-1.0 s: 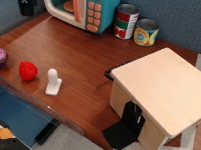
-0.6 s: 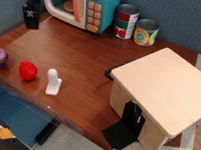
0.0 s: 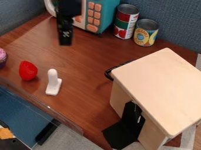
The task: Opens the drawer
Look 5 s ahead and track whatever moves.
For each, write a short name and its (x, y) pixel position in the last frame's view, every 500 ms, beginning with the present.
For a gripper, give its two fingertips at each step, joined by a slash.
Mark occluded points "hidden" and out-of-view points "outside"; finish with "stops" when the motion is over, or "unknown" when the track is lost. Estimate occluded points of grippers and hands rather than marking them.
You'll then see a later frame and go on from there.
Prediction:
wooden drawer with red front and black handle: (149, 95) (149, 95) (149, 95) (149, 95) (149, 95) (148, 94) (137, 81) (127, 70) (124, 66) (124, 65) (123, 64)
black robot gripper: (65, 45)/(64, 29) (92, 51)/(82, 38) (108, 60)/(95, 47) (123, 67)/(108, 57) (124, 74)/(112, 68) (122, 73)/(115, 69) (113, 59)/(108, 56) (102, 49)/(98, 45) (101, 45)/(97, 42) (101, 43)/(96, 40) (102, 31)/(95, 25)

